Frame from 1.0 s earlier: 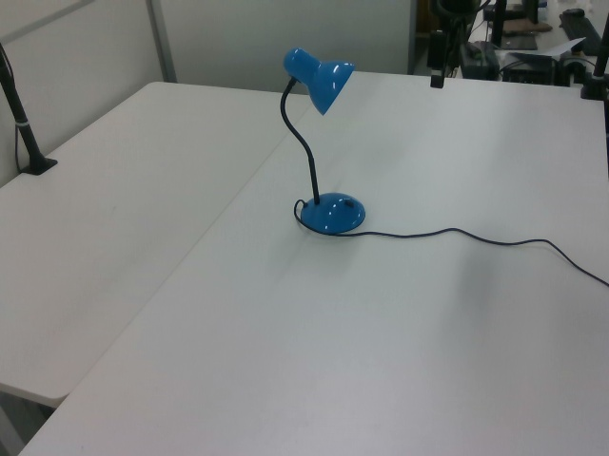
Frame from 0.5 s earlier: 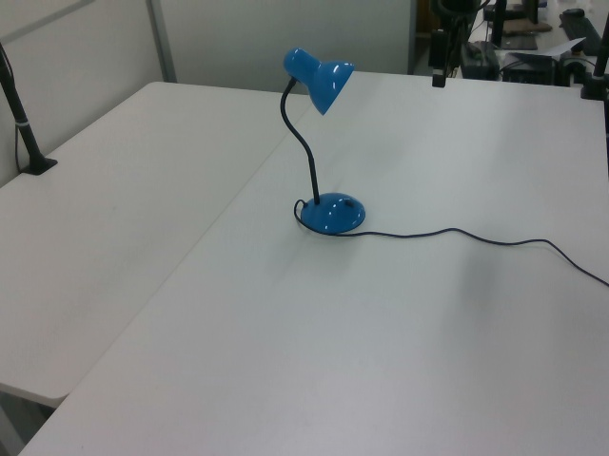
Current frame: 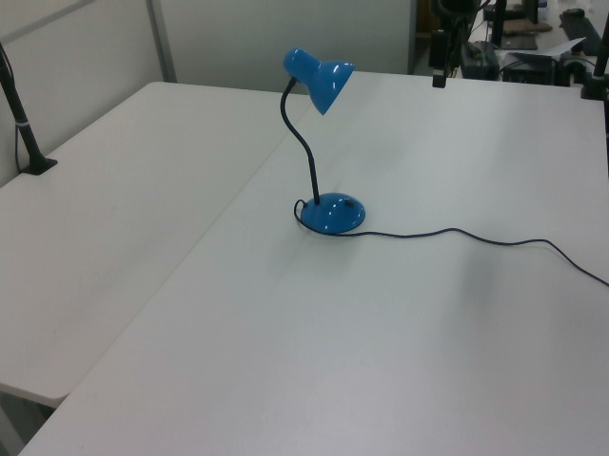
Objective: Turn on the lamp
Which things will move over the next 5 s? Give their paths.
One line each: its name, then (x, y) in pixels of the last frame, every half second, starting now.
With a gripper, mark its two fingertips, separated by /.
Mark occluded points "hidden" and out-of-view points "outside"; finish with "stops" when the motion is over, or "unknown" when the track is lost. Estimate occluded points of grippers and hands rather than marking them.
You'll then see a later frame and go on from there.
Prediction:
gripper: (454, 65)/(440, 85) (452, 74)/(444, 86) (448, 81)/(448, 81) (448, 81)/(448, 81) (431, 118)/(430, 118) (399, 156)/(399, 156) (365, 182)/(365, 182) (353, 192)/(353, 192) (349, 198)/(349, 199) (345, 199)/(345, 199) (370, 190)/(370, 190)

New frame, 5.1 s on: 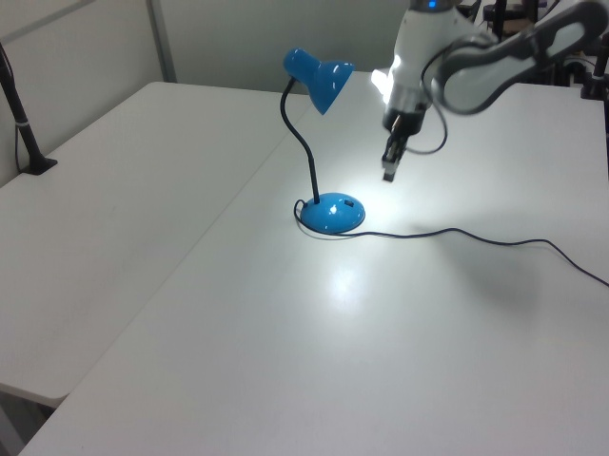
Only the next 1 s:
gripper: (385, 181)/(385, 182) (441, 129)/(439, 134) (461, 84)/(452, 102)

